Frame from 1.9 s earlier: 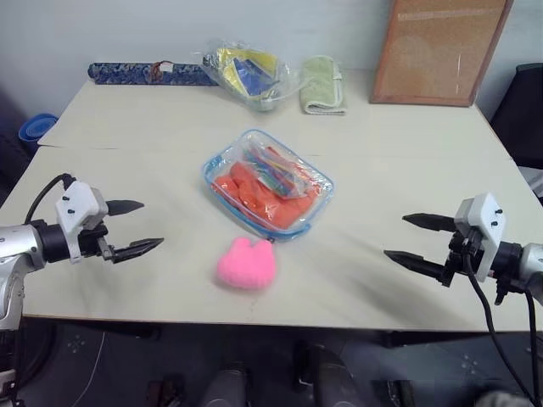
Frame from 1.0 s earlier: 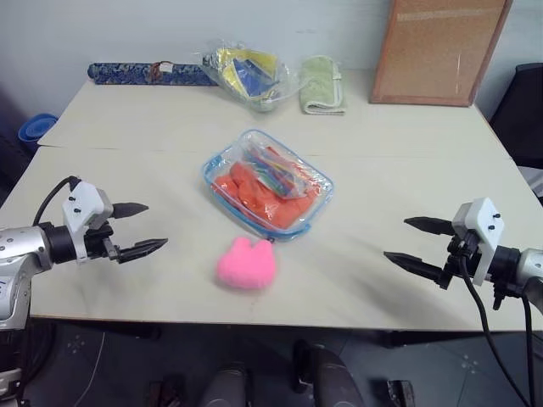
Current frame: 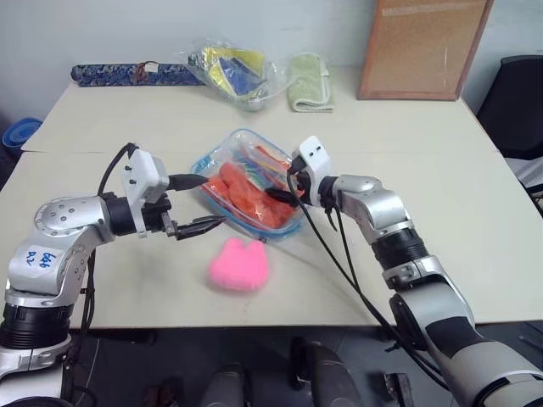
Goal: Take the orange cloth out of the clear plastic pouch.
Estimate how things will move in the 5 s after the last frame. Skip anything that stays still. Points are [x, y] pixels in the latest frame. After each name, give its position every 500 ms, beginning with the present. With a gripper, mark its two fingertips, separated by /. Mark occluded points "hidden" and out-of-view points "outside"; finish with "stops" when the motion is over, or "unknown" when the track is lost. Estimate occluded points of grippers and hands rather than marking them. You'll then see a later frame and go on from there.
clear plastic pouch with blue trim: [255, 184] [257, 184] [267, 184] [264, 185] [270, 184] [276, 183] [276, 182] [279, 185] [282, 196] [278, 201] [276, 201]
orange cloth: [255, 187] [257, 187] [268, 186] [265, 186] [271, 185] [276, 184] [275, 184] [277, 186] [280, 197] [277, 202] [275, 201]
pink plush keychain: [239, 265] [239, 265] [246, 263] [243, 264] [243, 260] [256, 262] [255, 262] [260, 261] [280, 262] [288, 271] [288, 272]
clear bag of colored pens: [266, 169] [268, 168] [426, 195] [484, 226] [504, 243] [502, 238] stops
left gripper: [210, 180]/[227, 218] [220, 178]/[236, 216] [269, 190]/[276, 235] [283, 206]/[287, 250] [231, 195]/[237, 238] [213, 168]/[211, 207] [218, 166]/[215, 191] [225, 183]/[224, 191] [231, 217]/[232, 226] [233, 226]/[232, 246] [262, 243]/[250, 265]
right gripper: [277, 165]/[264, 191] [278, 175]/[271, 188] [432, 210]/[426, 217] [484, 235]/[479, 240] [429, 204]/[411, 234] [384, 202]/[364, 239] [379, 205]/[358, 241] [378, 204]/[356, 240] [371, 212]/[353, 248] [368, 215]/[351, 249] [364, 215]/[349, 250]

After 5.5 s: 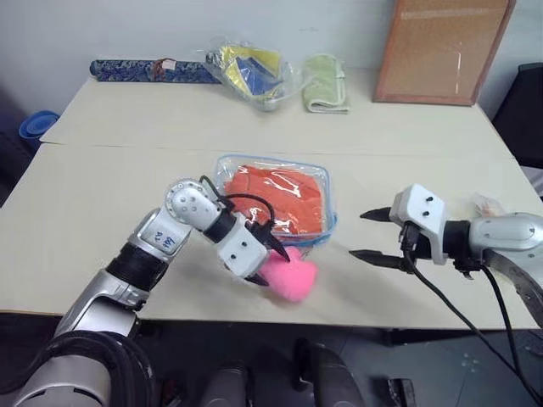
clear plastic pouch with blue trim: [274, 200] [277, 200] [277, 199] [288, 197] [304, 205] [305, 208] [307, 209] [308, 209] [309, 209] [312, 207] [318, 204]
orange cloth: [273, 201] [276, 201] [276, 200] [285, 198] [304, 206] [306, 209] [308, 209] [308, 209] [309, 209] [312, 208] [318, 205]
pink plush keychain: [288, 273] [292, 275] [293, 273] [269, 255] [199, 223] [188, 231] [201, 239] [202, 238] [204, 237] [212, 238] [224, 240]
left gripper: [290, 261]/[269, 285] [286, 273]/[274, 284] [284, 272]/[275, 279] [258, 249]/[253, 260] [188, 212]/[191, 225] [170, 216]/[177, 239] [168, 216]/[177, 240] [210, 212]/[211, 241] [253, 209]/[245, 242] [266, 210]/[260, 236] [274, 211]/[272, 227]
right gripper: [359, 216]/[348, 252] [339, 207]/[331, 242] [326, 219]/[326, 232] [333, 227]/[336, 232] [356, 237]/[359, 242] [365, 223]/[363, 252] [370, 206]/[357, 250] [364, 210]/[348, 254] [358, 215]/[339, 257] [356, 218]/[336, 261] [355, 223]/[334, 266]

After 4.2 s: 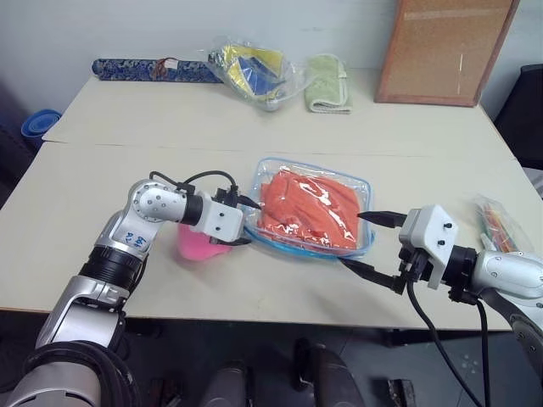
clear plastic pouch with blue trim: [309, 209] [315, 206] [321, 203] [326, 199] [327, 197] [325, 195] [322, 194] [323, 192] [324, 191] [322, 188] [303, 177]
orange cloth: [309, 209] [314, 207] [320, 204] [326, 200] [327, 199] [324, 197] [321, 195] [323, 196] [326, 200] [333, 213] [356, 266]
pink plush keychain: [204, 237] [217, 239] [229, 241] [245, 242] [253, 242] [254, 242] [256, 242] [257, 241] [256, 239] [254, 234] [248, 218]
left gripper: [261, 209]/[252, 242] [269, 210]/[265, 232] [278, 212]/[277, 223] [289, 210]/[290, 217] [295, 210]/[296, 217] [296, 209]/[297, 215] [294, 213]/[295, 219] [292, 209]/[293, 215] [291, 201]/[291, 207] [283, 191]/[283, 196] [252, 168]/[251, 173]
right gripper: [356, 215]/[338, 258] [355, 220]/[335, 263] [354, 225]/[333, 268] [353, 226]/[333, 259] [351, 219]/[339, 234] [347, 212]/[331, 237] [340, 212]/[325, 231] [337, 216]/[327, 229] [336, 220]/[329, 228] [341, 230]/[339, 235] [376, 265]/[378, 270]

